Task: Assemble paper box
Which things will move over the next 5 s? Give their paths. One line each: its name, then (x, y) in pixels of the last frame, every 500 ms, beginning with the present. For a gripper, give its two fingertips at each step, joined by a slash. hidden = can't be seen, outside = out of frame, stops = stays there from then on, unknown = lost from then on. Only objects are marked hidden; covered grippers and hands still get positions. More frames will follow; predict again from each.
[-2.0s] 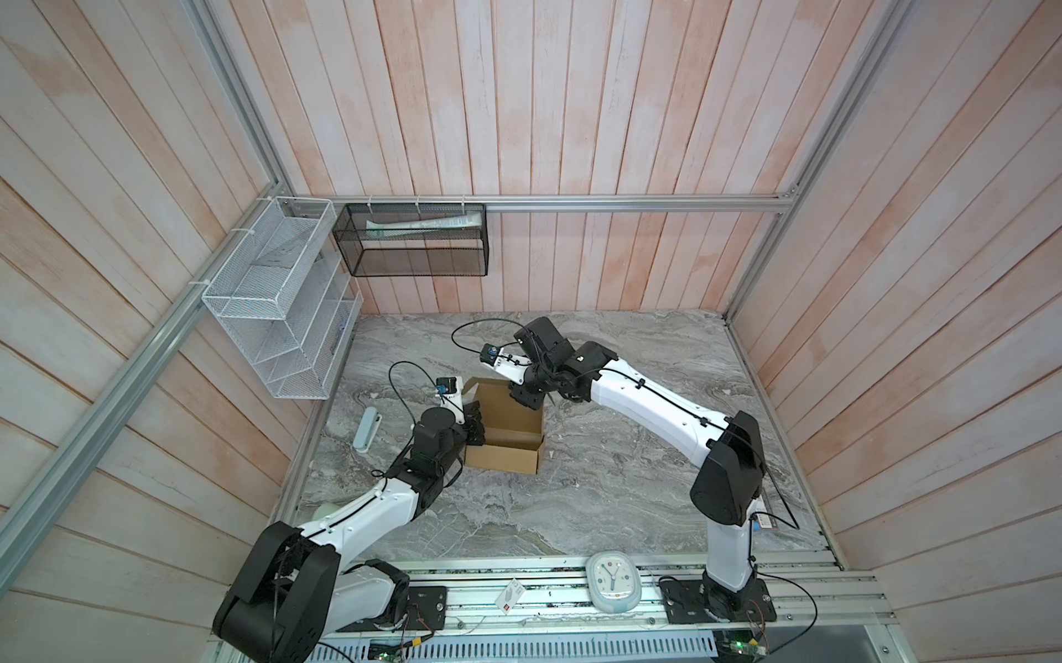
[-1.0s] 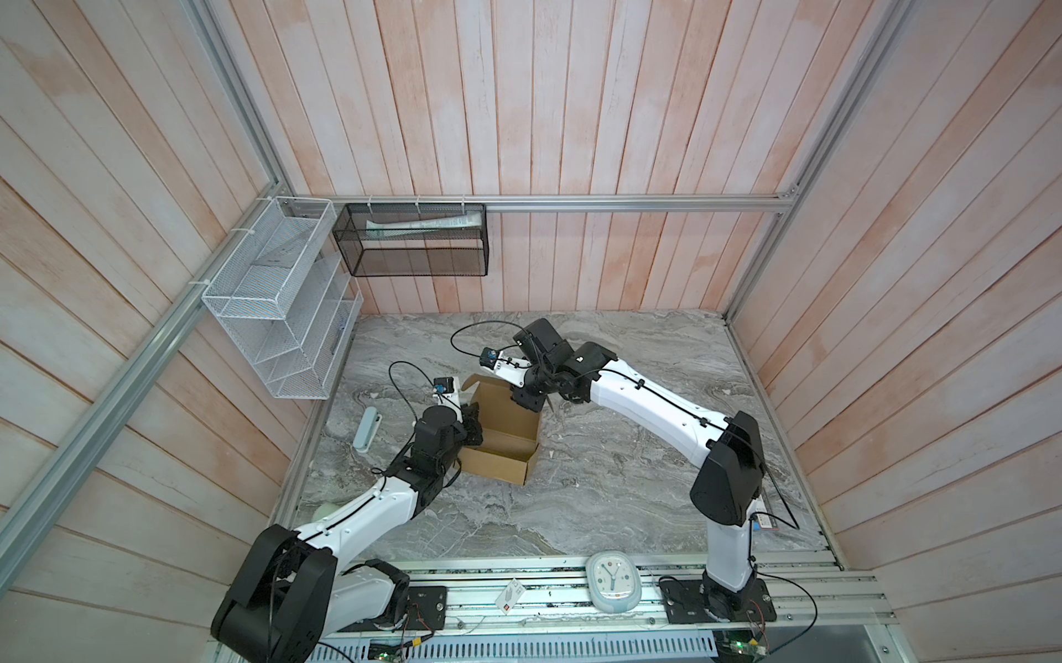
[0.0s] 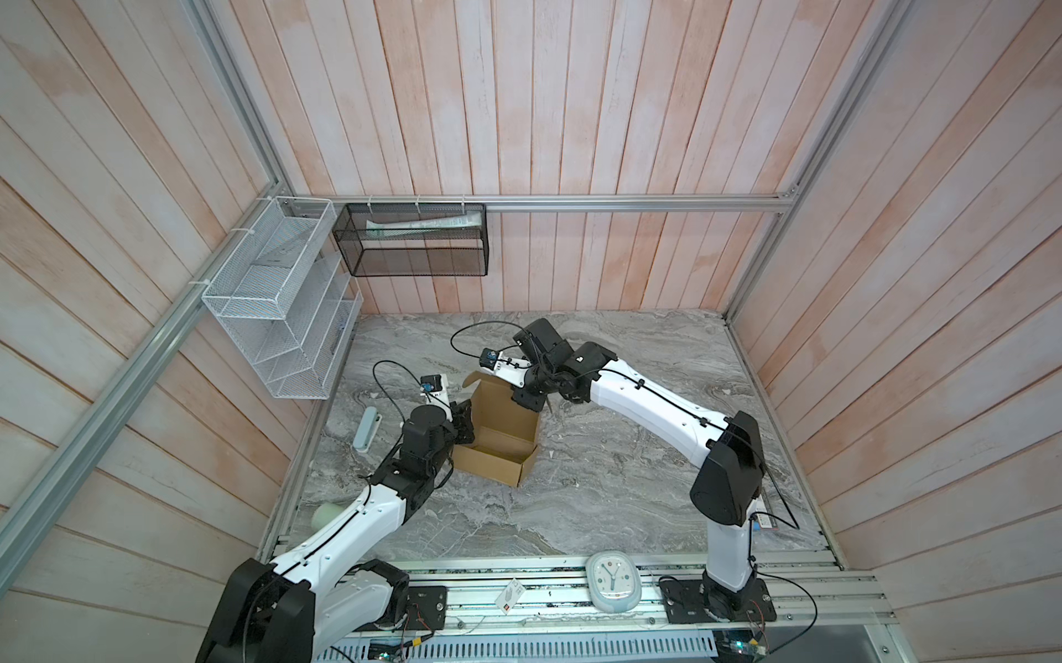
robot's left gripper: (456, 403)/(469, 402) (434, 413)/(449, 410) (443, 451)/(455, 448) (461, 485)/(469, 481) (471, 495)/(477, 490) (475, 489)/(480, 484) (482, 484)/(486, 479) (485, 476)/(489, 472) (490, 470)/(494, 467) (495, 473)/(499, 469) (481, 476)/(485, 472)
robot's right gripper: (512, 389)/(513, 388) (512, 389)/(512, 388) (511, 390)/(511, 389) (511, 390)/(511, 389) (510, 391)/(510, 390) (505, 393)/(505, 392) (499, 400)/(500, 397) (495, 411)/(497, 403) (490, 430)/(494, 417) (495, 451)/(500, 438) (498, 454)/(506, 440)

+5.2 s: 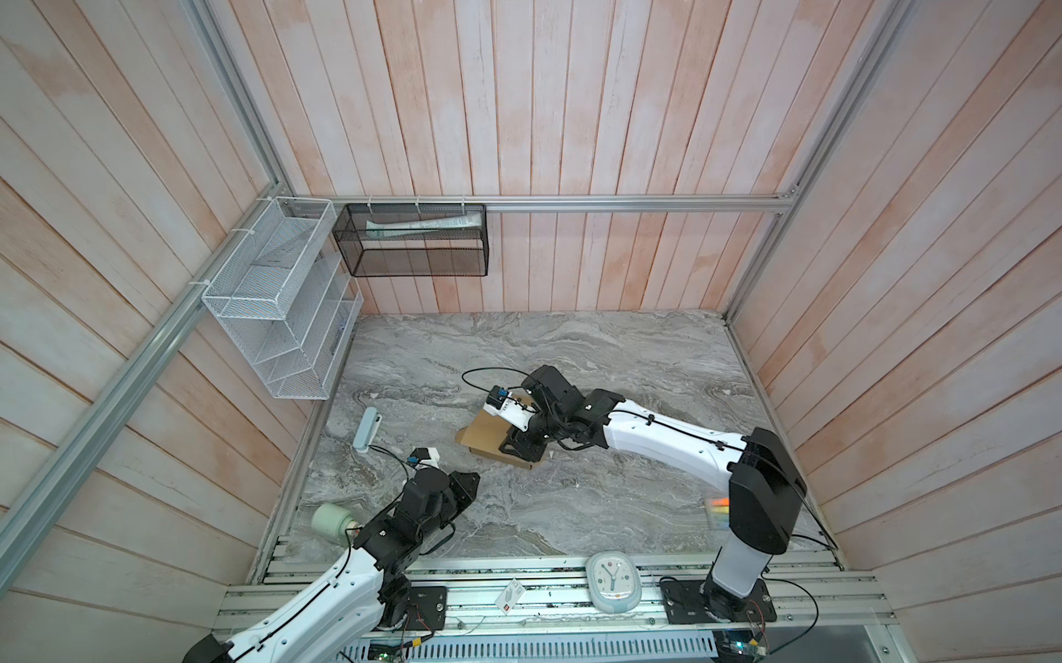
robot's left gripper: (474, 480)/(478, 476) (463, 468)/(468, 464) (443, 445)/(451, 440) (451, 421)/(462, 417) (460, 415)/(473, 412) (465, 413)/(478, 411) (466, 424)/(477, 422) (465, 436)/(475, 434) (465, 435)/(474, 433) (460, 418)/(469, 416) (459, 425)/(469, 423)
robot's right gripper: (501, 449)/(508, 435) (519, 412)/(529, 404) (518, 417)/(526, 411) (519, 425)/(525, 421) (520, 427)/(525, 424) (520, 428)/(525, 425) (520, 432)/(525, 429) (520, 434)/(525, 431) (523, 434)/(528, 431) (531, 421)/(537, 419) (544, 425)/(551, 423)

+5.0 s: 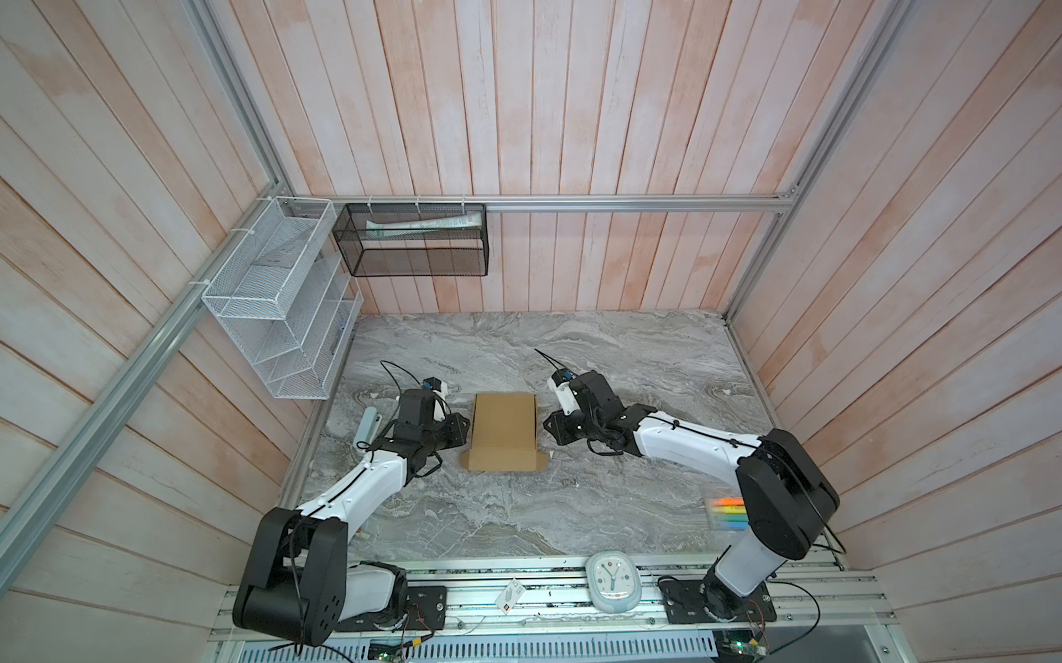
robot's right gripper: (544, 425)/(551, 423) (550, 424)/(556, 423) (550, 424)/(556, 423) (549, 423)/(555, 422) (549, 423)/(555, 421) (543, 419)/(556, 417) (534, 420)/(552, 421) (531, 426)/(550, 432) (523, 423)/(539, 431) (517, 419)/(531, 428) (511, 416)/(525, 425)

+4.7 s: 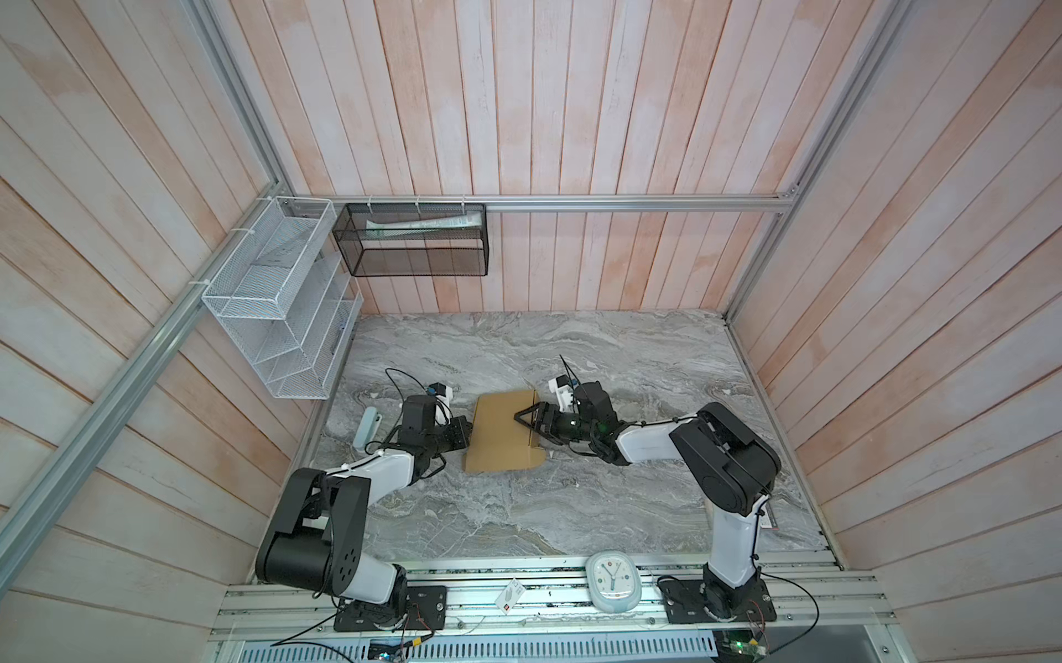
brown cardboard box: (504, 431) (508, 431) (509, 431) (511, 430) (523, 419) (535, 408) (546, 395) (550, 388) (549, 385) stops
robot's left gripper: (471, 427)/(472, 427) (474, 428)/(475, 428) (476, 428)/(477, 428) (472, 428)/(476, 427) (449, 415)/(463, 411) (436, 391)/(455, 386) (458, 379)/(482, 378) (487, 383)/(505, 387) (498, 385)/(514, 389) (513, 383)/(525, 387) (518, 381)/(527, 386)
robot's right gripper: (515, 417)/(530, 426) (511, 416)/(524, 424) (511, 415)/(522, 422) (512, 415)/(521, 421) (518, 413)/(526, 420) (537, 390)/(546, 396) (551, 378)/(559, 383) (554, 368)/(560, 371) (552, 369)/(556, 371) (552, 365)/(555, 367) (546, 363)/(547, 364)

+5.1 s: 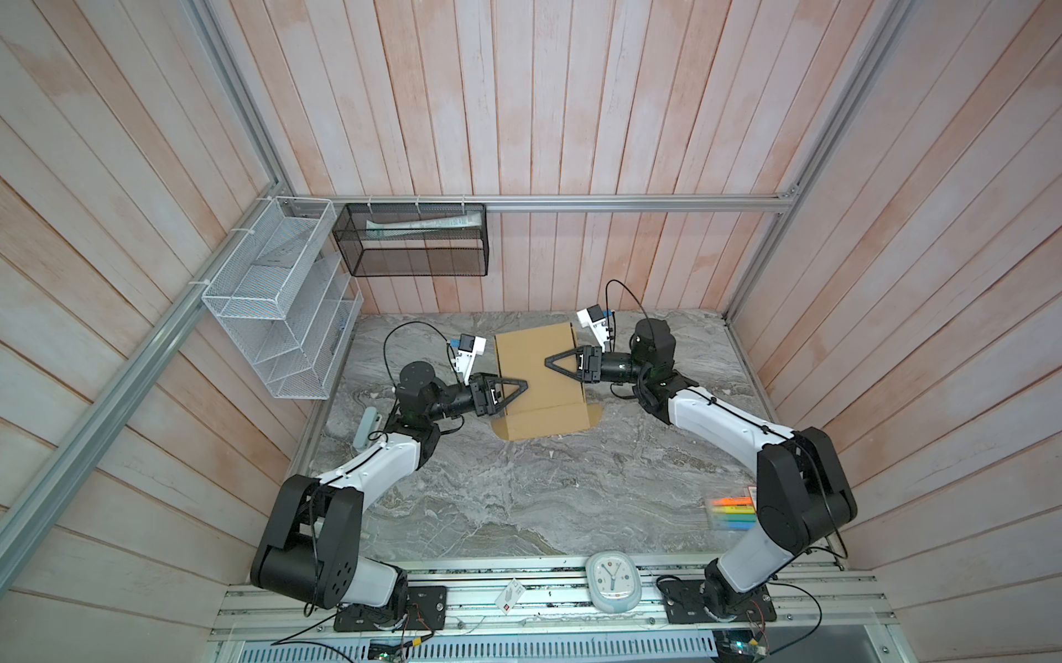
brown cardboard box: (541, 381) (538, 380) (534, 377) (530, 375) (529, 373) (515, 374) (494, 375) (491, 380) (488, 386) (485, 392) (486, 402)
robot's left gripper: (519, 380)/(527, 385) (520, 378)/(526, 381) (522, 377)/(527, 379) (521, 373)/(526, 375) (521, 371)/(525, 372) (511, 374)/(514, 375) (485, 372)/(487, 370) (482, 379)/(484, 367) (481, 391)/(482, 372) (477, 403)/(478, 381) (474, 412)/(477, 390)
robot's right gripper: (546, 362)/(547, 364) (543, 360)/(544, 361) (537, 358)/(538, 359) (534, 356)/(534, 357) (533, 354)/(533, 355) (543, 357)/(544, 359) (573, 350)/(585, 349) (578, 373)/(595, 361) (568, 400)/(584, 380) (560, 412)/(575, 386) (558, 428)/(570, 398)

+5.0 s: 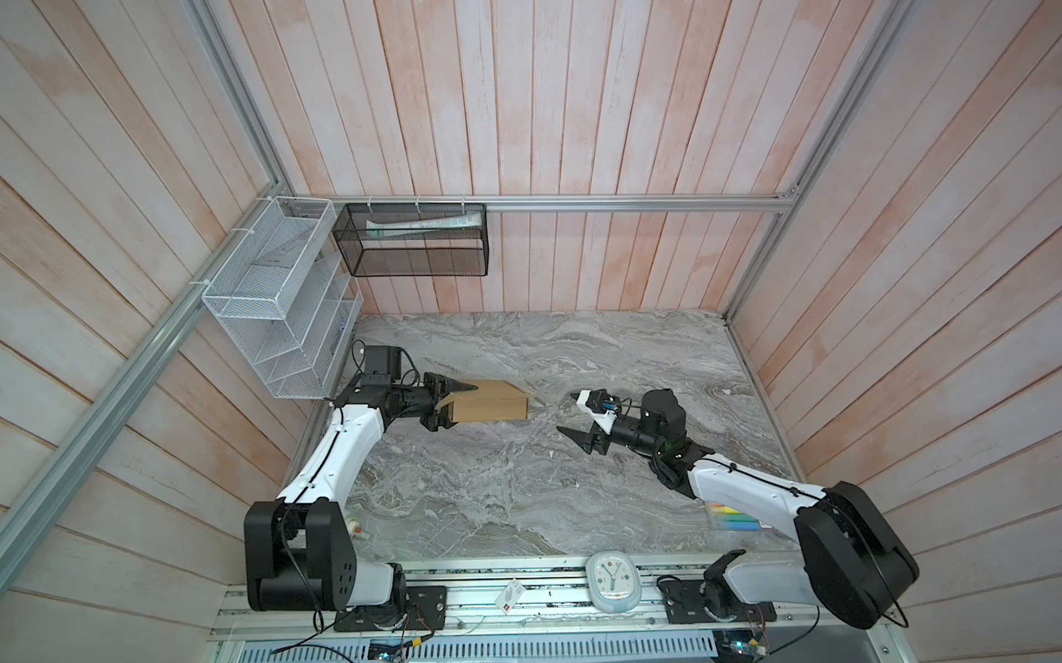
robot's right gripper: (558, 427)/(571, 397) (551, 440)/(560, 407) (540, 447)/(547, 414) (529, 434)/(534, 400) (521, 441)/(523, 405) (514, 439)/(515, 403) (505, 439)/(506, 404) (499, 427)/(503, 400) stops

